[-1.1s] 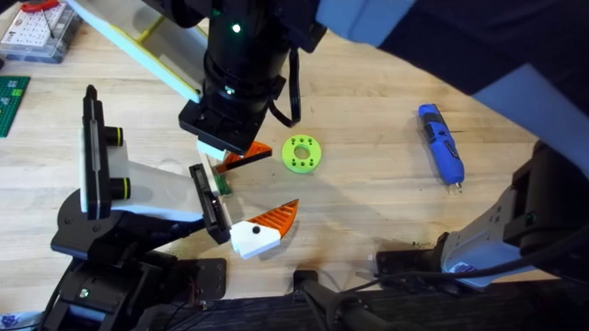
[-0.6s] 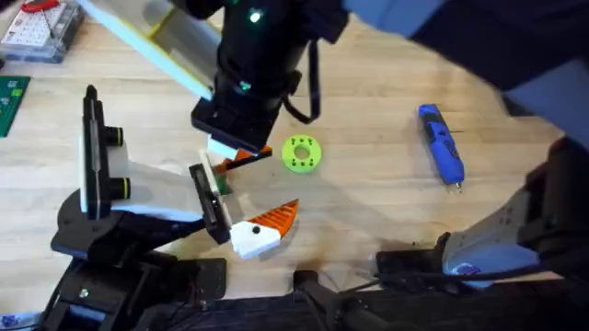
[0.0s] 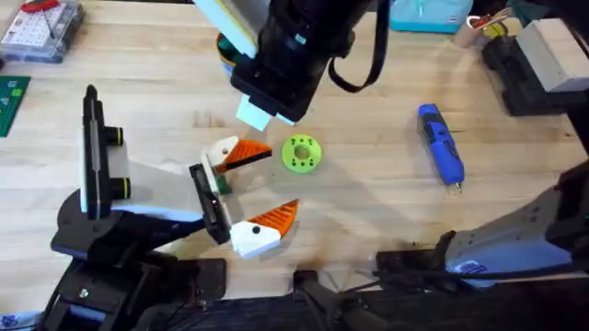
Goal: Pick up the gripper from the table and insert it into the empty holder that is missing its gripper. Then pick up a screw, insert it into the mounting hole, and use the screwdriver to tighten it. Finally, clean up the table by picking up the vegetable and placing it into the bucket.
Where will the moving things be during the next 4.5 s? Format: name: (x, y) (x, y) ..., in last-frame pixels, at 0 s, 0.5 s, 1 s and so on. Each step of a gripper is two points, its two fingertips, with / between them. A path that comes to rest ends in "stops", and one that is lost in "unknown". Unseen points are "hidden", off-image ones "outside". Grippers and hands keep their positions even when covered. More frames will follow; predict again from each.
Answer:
right gripper: (262, 110)/(270, 113) (250, 118)/(258, 120) (244, 119)/(251, 121) (234, 135)/(241, 137) (232, 139)/(240, 141) (233, 139)/(240, 141) (232, 140)/(240, 142) (230, 143)/(238, 145) stops

